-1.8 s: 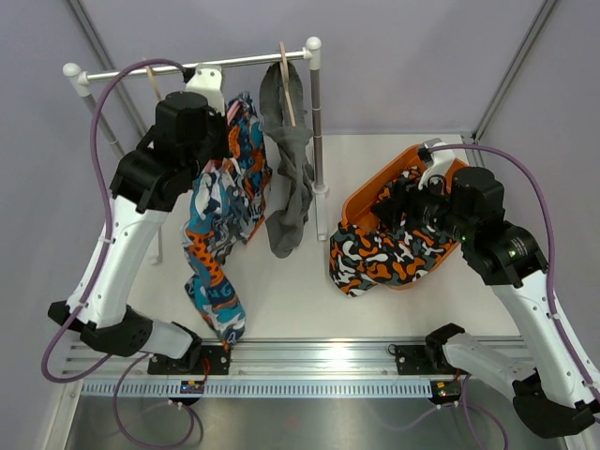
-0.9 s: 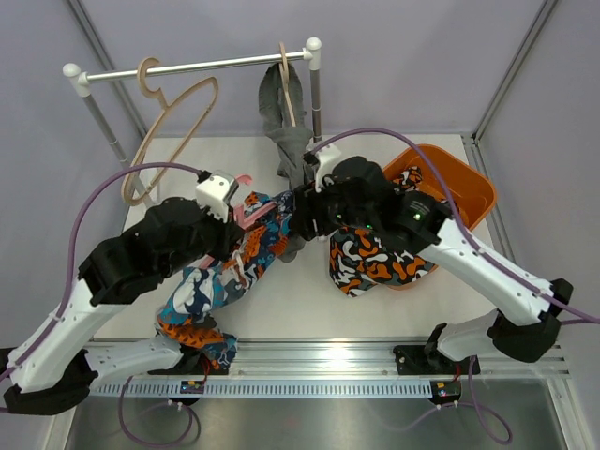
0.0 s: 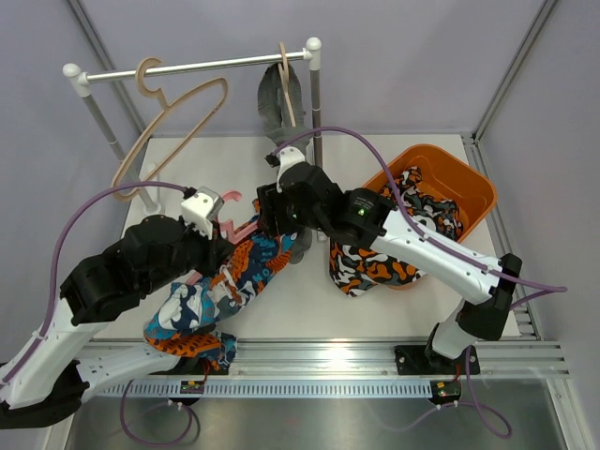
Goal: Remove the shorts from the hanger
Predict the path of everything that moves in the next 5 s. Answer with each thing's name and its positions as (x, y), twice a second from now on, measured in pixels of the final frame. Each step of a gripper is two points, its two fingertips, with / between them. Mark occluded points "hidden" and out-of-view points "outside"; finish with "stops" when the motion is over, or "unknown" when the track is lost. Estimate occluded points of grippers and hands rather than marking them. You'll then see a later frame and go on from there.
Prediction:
blue and orange patterned shorts: (214, 289) (213, 289) (214, 288) (218, 286) (215, 285) (212, 282) (212, 277) (225, 297) (314, 229) (475, 235) (447, 231)
pink hanger: (225, 246) (226, 246) (229, 245) (233, 242) (230, 239) (218, 237) (209, 208) (223, 163) (222, 139) (232, 155) (233, 165)
robot's left gripper: (234, 246)/(235, 246) (235, 247)/(235, 247) (237, 248)/(237, 248) (242, 245)/(242, 245) (241, 239)/(242, 240) (228, 241)/(228, 242) (191, 230)/(191, 230) (242, 158)/(243, 158) (215, 139)/(216, 139) (228, 154)/(229, 154) (229, 161)/(230, 161)
robot's right gripper: (259, 223)/(279, 215) (262, 217)/(278, 211) (265, 222)/(282, 216) (270, 226)/(289, 218) (267, 228)/(284, 221) (294, 191)/(294, 191) (282, 199)/(282, 199) (255, 258)/(255, 258) (410, 124)/(410, 124) outside (461, 108)/(461, 108)

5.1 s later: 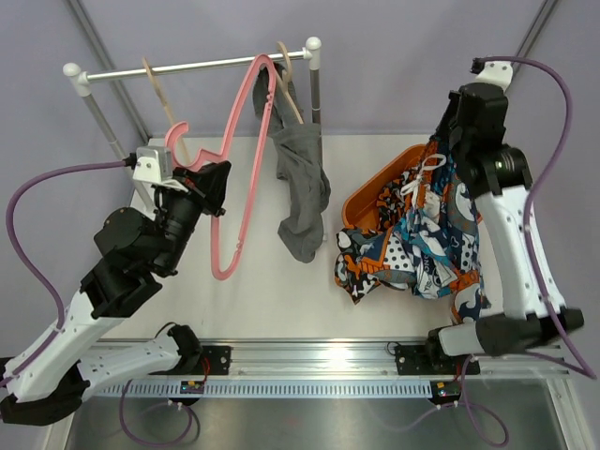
blue and orange patterned shorts: (439, 230) (418, 248) (426, 248) stops
pink hanger: (232, 166) (234, 178) (230, 167) (222, 129) (211, 123) (206, 127) (205, 125) (203, 124) (202, 124) stops
gray shorts: (299, 167) (299, 167) (299, 167) (299, 167) (299, 167) (298, 165) (297, 165) (297, 164) (297, 159) (298, 159) (290, 151)
beige hanger: (292, 103) (292, 103) (292, 103) (292, 103) (292, 103) (292, 102) (292, 102) (291, 102) (288, 97) (282, 97) (275, 94)
robot's left gripper: (228, 162)/(229, 162) (231, 171)/(232, 171) (226, 146)/(227, 145) (220, 102)/(221, 102) (205, 100)/(206, 100) (203, 106)/(206, 104) (180, 116)/(202, 110) (220, 114)/(247, 113) (284, 114)/(309, 113) (274, 99)/(296, 95) (279, 94)/(288, 92)
robot's right gripper: (452, 117)/(452, 117) (391, 216)/(392, 216) (402, 161)/(422, 174) (406, 166)/(430, 178) (405, 168)/(430, 179) (402, 174)/(427, 185) (404, 175)/(428, 185) (404, 177)/(429, 187) (405, 180)/(431, 190) stops

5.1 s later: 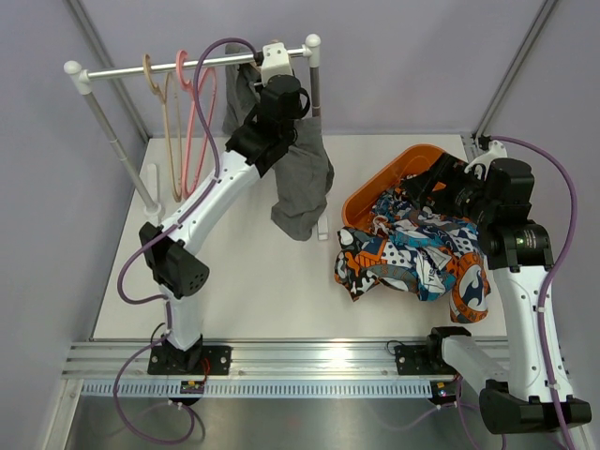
gray shorts: (289, 150) (291, 153) (295, 157) (284, 140) (276, 139) (261, 189) (245, 239) (236, 268) (235, 267) (234, 264) (239, 264)
beige hanger: (274, 94) (275, 95) (278, 97) (283, 93) (273, 86) (263, 142) (252, 198) (245, 233) (244, 234) (245, 228) (243, 194)
robot's left gripper: (278, 95)/(288, 93) (265, 100)/(290, 95) (270, 97)/(298, 93) (284, 99)/(285, 99) (259, 90)/(260, 90) (255, 136)/(255, 137) (243, 196)/(244, 196) (247, 239)/(248, 239) (246, 241)/(247, 241) (239, 238)/(240, 238) (226, 215)/(226, 215)
robot's right gripper: (406, 183)/(431, 193) (405, 184)/(431, 194) (405, 185)/(431, 194) (405, 185)/(431, 195) (404, 185)/(430, 194) (401, 186)/(426, 195) (341, 204)/(368, 201) (282, 217)/(312, 209) (290, 210)/(301, 207) (317, 190)/(317, 190) (319, 203)/(319, 203)

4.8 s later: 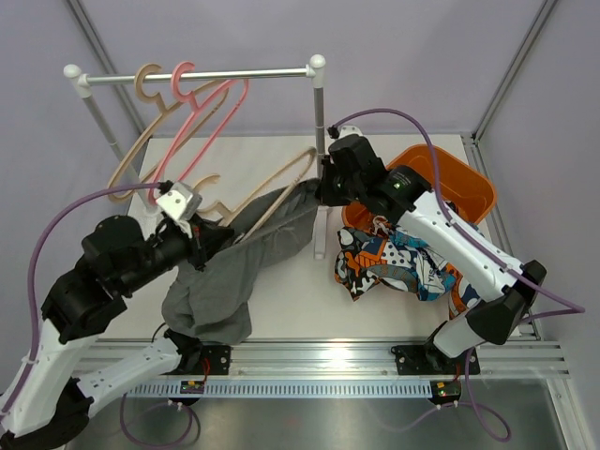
gray shorts: (234, 262) (248, 268) (328, 238) (402, 207) (439, 190) (403, 206) stops
beige hanger: (248, 217) (232, 146) (230, 141) (234, 170) (242, 221) (246, 209) (258, 168) (253, 148) (258, 136) stops
robot's left gripper: (232, 228)/(232, 229) (228, 161)/(229, 161) (237, 113)/(238, 113) (219, 168)/(219, 168) (245, 215)/(246, 216) (251, 203)/(252, 203) (262, 156)/(263, 156) (253, 128)/(254, 128) (263, 126)/(264, 126) (248, 130)/(269, 132) (214, 145)/(241, 151)
robot's right gripper: (321, 194)/(321, 194) (317, 212)/(317, 212) (353, 181)/(353, 181) (485, 113)/(485, 113) (544, 60)/(544, 60) (438, 162)/(446, 165) (421, 159)/(454, 173) (422, 161)/(455, 173) (423, 167)/(456, 179) (423, 176)/(456, 187) (415, 185)/(448, 194)

